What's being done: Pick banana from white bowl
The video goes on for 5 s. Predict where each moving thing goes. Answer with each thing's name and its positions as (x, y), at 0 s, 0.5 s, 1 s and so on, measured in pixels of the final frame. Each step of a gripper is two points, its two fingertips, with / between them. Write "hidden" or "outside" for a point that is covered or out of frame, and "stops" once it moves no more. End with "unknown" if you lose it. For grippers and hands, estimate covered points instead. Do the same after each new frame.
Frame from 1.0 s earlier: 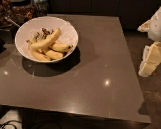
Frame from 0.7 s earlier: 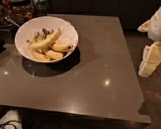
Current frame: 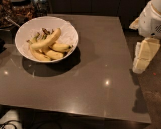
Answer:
robot gripper: (137, 72)/(130, 27) (125, 66)/(116, 25) (115, 62)/(108, 22) (102, 55)/(96, 17) (85, 47)/(78, 11) (72, 42)/(65, 9) (68, 42)/(59, 12) (64, 43)/(54, 15) (59, 44)/(49, 18) (56, 46)/(45, 23) (52, 47)/(42, 27)

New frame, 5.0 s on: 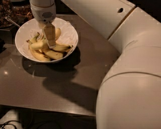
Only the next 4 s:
yellow banana: (46, 41) (46, 41) (46, 41) (46, 41) (47, 41) (48, 40) (50, 39) (51, 40) (54, 46)
robot gripper: (52, 47)/(42, 27) (52, 48)/(42, 30) (51, 49)/(43, 32) (49, 47)/(45, 38) (50, 47)/(46, 38) (52, 47)/(48, 38) (55, 47)/(51, 37) (56, 49)/(52, 39) (59, 55)/(55, 44)

